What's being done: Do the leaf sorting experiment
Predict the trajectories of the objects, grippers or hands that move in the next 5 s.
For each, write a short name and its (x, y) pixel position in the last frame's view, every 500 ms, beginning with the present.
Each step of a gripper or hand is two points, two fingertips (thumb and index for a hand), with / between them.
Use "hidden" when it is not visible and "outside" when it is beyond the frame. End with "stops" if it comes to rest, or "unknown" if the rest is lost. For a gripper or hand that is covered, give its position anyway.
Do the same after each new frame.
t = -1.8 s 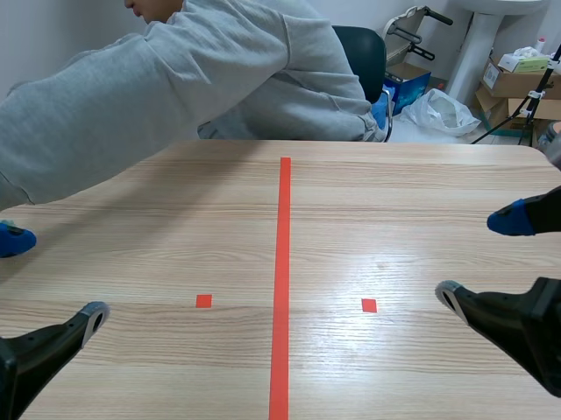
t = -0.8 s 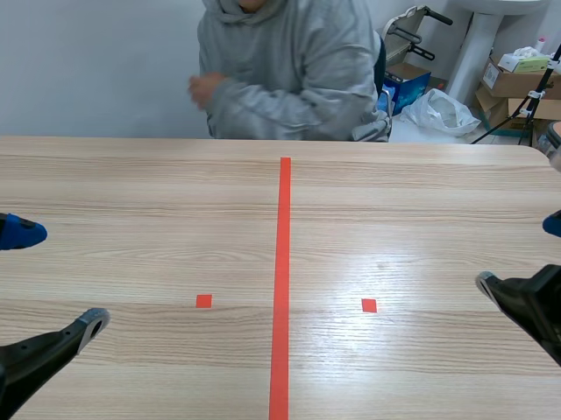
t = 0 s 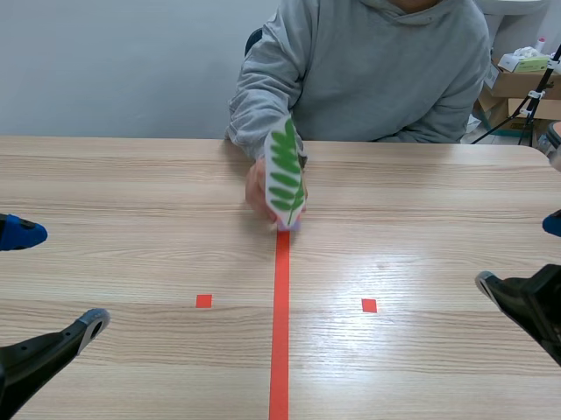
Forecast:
large green compound-leaf card on purple and pink blocks: (285, 173) (277, 206) (278, 208) stops
hand on the left: (305, 203)/(275, 219) (309, 172)/(242, 186) outside outside outside outside outside outside outside outside outside
hand on the right: outside outside (217, 120)/(212, 136) (209, 93)/(207, 104) (213, 114)/(209, 124) outside outside outside outside outside outside
robot's right gripper: (474, 273)/(541, 223) (474, 273)/(541, 223) (475, 274)/(541, 224) (475, 275)/(542, 225) (477, 276)/(543, 225) (489, 279)/(556, 225) (442, 209)/(491, 167) (325, 227)/(354, 182) (260, 229)/(288, 186) (261, 217)/(278, 193) (268, 204)/(269, 203)

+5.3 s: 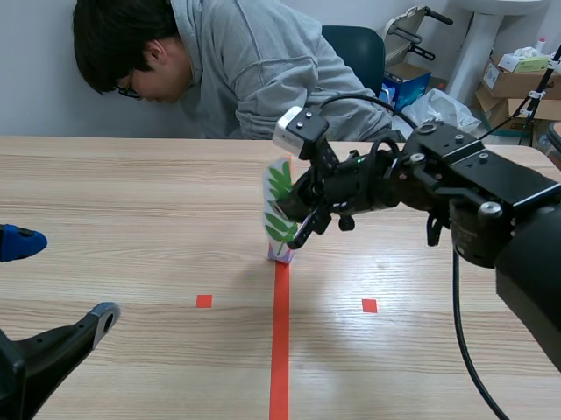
large green compound-leaf card on purple and pink blocks: (280, 210) (465, 156) (533, 183) (537, 204) stops
maple leaf card on light green block: hidden hidden hidden (257, 132) (258, 122) (282, 204) (286, 210) stops
hand on the left: outside outside outside outside (256, 101)/(262, 108) (288, 179)/(286, 193) (287, 197)/(276, 216) outside outside outside outside
robot's left gripper: (44, 245)/(111, 301) (44, 245)/(111, 301) (45, 236)/(112, 291) (45, 232)/(112, 287) stops
robot's right gripper: (274, 199)/(274, 198) (462, 141)/(463, 141) (543, 168)/(543, 168) (542, 187)/(552, 187) (517, 208)/outside (466, 212)/(532, 180) (425, 309)/(485, 259) (425, 278)/(486, 230) (425, 279)/(486, 231) (425, 279)/(486, 231) (427, 283)/(488, 234)

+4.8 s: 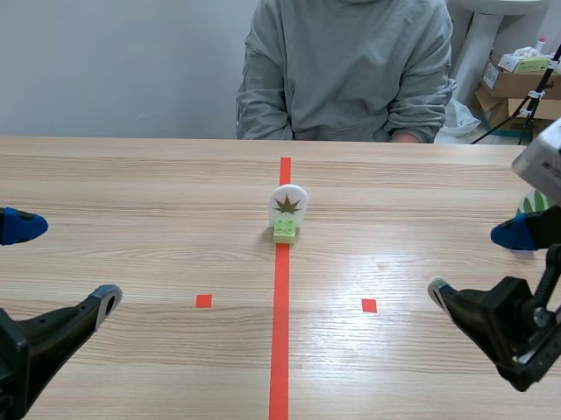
maple leaf card on light green block: (288, 213) (288, 213) (288, 213) (288, 213) (288, 213) (289, 215) (292, 218) (238, 215) (185, 212) (93, 173) (80, 194)
robot's left gripper: (45, 229)/(113, 284) (50, 210)/(116, 263) (181, 199)/(217, 240) (246, 190)/(285, 221) (270, 182)/(310, 215) (286, 196)/(301, 211) (295, 200)/(296, 201) (318, 210)/(319, 210) (183, 199)/(183, 199) (81, 162)/(81, 162) (65, 178)/(65, 178)

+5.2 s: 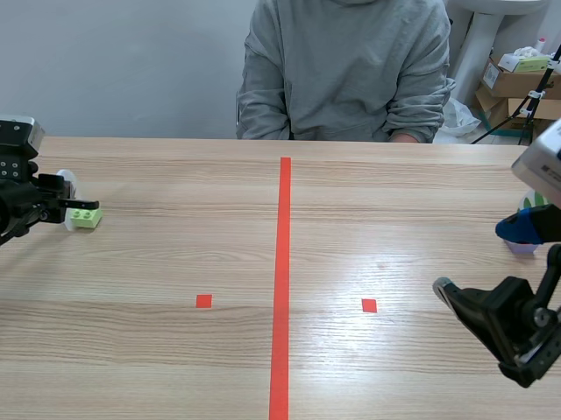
tall white narrow-leaf card on blue block: hidden hidden hidden hidden (319, 136) (301, 172) (279, 233) stops
hand on the left: outside outside outside outside (307, 136)/(310, 144) (312, 192)/(295, 198) (311, 207)/(251, 216) outside outside outside outside
hand on the right: outside outside outside outside outside outside outside outside outside (296, 127)/(288, 140) (301, 110)/(292, 129)
robot's left gripper: (63, 186)/(63, 186) (51, 185)/(74, 186) (40, 158)/(96, 168) (81, 168)/(147, 212) (91, 267)/(154, 323) (90, 285)/(153, 344) (90, 283)/(153, 343) (90, 284)/(153, 344) (90, 284)/(153, 344) (90, 279)/(153, 338) (89, 285)/(151, 344)
robot's right gripper: (431, 277)/(492, 226) (431, 277)/(492, 226) (433, 278)/(494, 227) (437, 280)/(497, 228) (430, 293)/(490, 241) (437, 317)/(491, 269) (441, 327)/(495, 278) stops

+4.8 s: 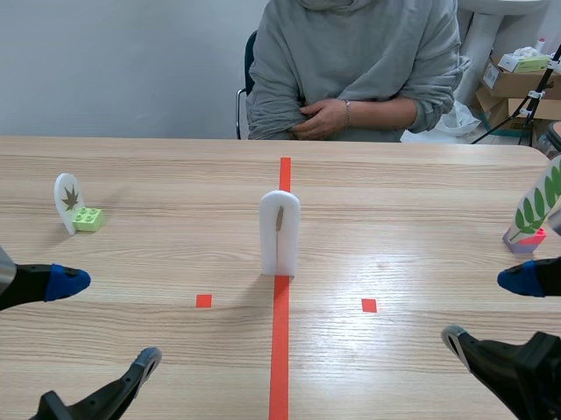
tall white narrow-leaf card on blue block: (280, 233) (280, 233) (280, 233) (280, 233) (280, 233) (281, 234) (296, 240) (285, 235) (231, 225) (137, 220) (44, 214)
robot's left gripper: (89, 285)/(151, 344) (97, 269)/(156, 327) (164, 252)/(201, 294) (238, 232)/(270, 266) (267, 240)/(297, 280) (274, 249)/(289, 269) (304, 252)/(305, 254) (304, 250)/(304, 251) (213, 230)/(213, 230) (73, 221)/(74, 221) (47, 221)/(48, 221)

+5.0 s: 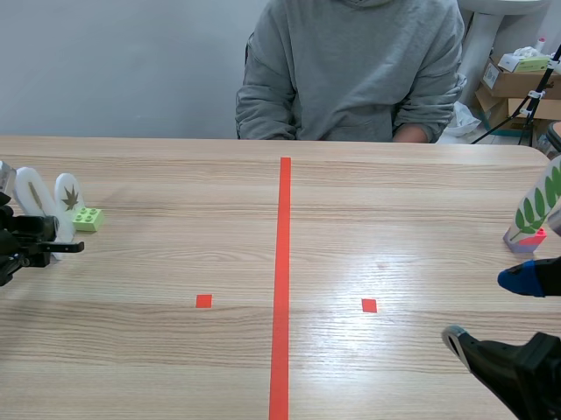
small white card with dark green lobed leaf: hidden hidden (316, 100) (283, 233) stops
hand on the left: outside outside (309, 102)/(308, 115) (300, 233)/(267, 241) (305, 243)/(257, 244) (304, 218)/(257, 218) outside outside outside outside outside
robot's left gripper: (47, 221)/(48, 221) (21, 224)/(77, 224) outside/(12, 188) (71, 195)/(139, 243) (126, 255)/(189, 317) (124, 287)/(186, 352) (124, 284)/(186, 349) (124, 284)/(186, 349) (124, 284)/(186, 349) (123, 283)/(183, 346) (124, 267)/(184, 328)
robot's right gripper: (440, 327)/(493, 278) (440, 327)/(493, 278) (440, 328)/(494, 278) (442, 332)/(495, 282) (439, 326)/(493, 276) (439, 326)/(493, 276) (439, 327)/(493, 277) (439, 327)/(493, 277) (439, 327)/(493, 277) (439, 327)/(493, 277) (451, 292)/(505, 239)

